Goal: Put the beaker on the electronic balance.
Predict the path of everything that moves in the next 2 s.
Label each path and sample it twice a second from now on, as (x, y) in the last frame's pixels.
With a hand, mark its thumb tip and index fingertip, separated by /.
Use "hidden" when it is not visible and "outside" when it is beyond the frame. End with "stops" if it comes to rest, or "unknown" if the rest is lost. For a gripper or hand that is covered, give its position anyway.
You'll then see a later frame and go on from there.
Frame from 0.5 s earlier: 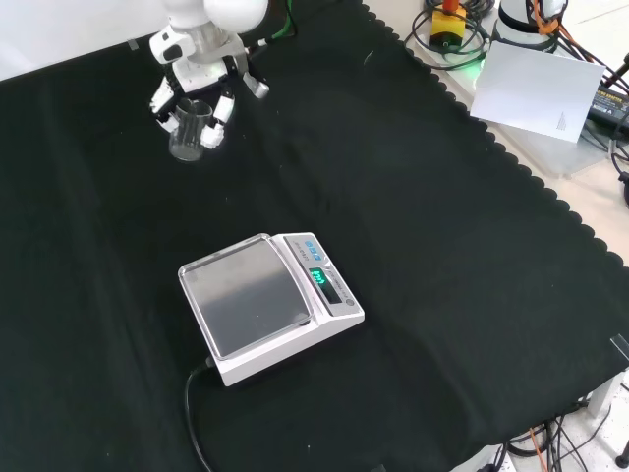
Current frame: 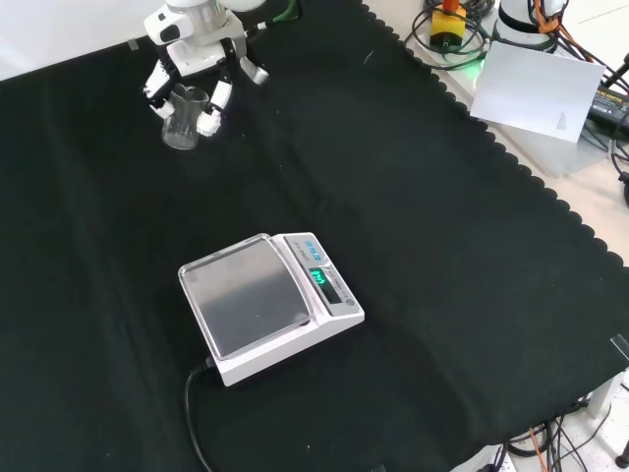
clear beaker: (185, 117) (200, 140) (232, 196) (246, 239) (250, 259)
white robot hand: (201, 127)/(169, 114) (219, 147)/(184, 136) (257, 202)/(220, 197) (269, 242)/(235, 244) (273, 259)/(240, 263)

